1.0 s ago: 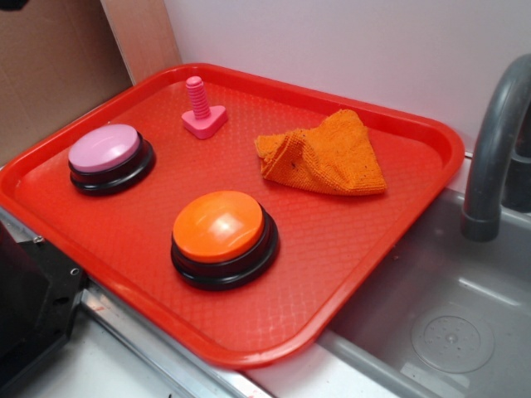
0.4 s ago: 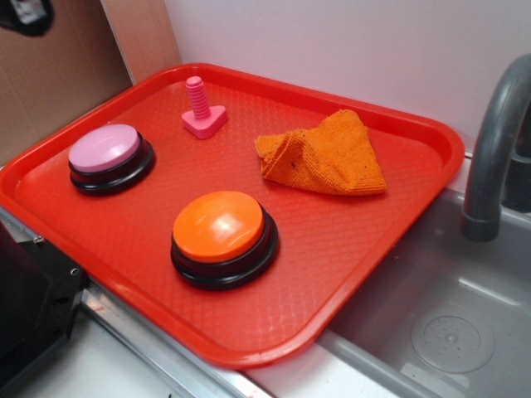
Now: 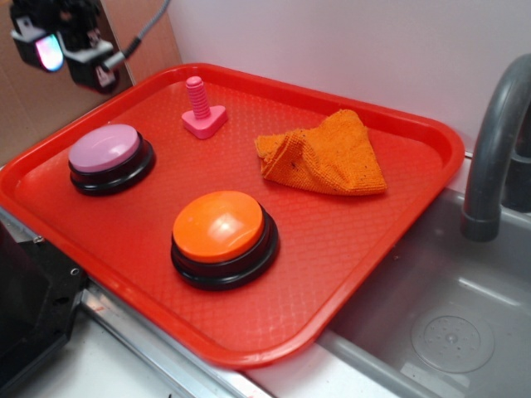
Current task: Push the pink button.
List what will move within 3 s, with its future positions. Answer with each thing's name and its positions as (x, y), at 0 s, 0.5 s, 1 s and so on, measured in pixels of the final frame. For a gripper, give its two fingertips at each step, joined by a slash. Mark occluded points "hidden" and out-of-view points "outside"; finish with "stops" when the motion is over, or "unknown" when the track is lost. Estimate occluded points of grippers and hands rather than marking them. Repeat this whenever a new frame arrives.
robot's right gripper: (46, 72)/(92, 89) (61, 129)/(109, 143) (73, 141)/(123, 152) (73, 142)/(123, 154) (64, 115)/(117, 124) (36, 105)/(88, 111) (35, 102)/(86, 110)

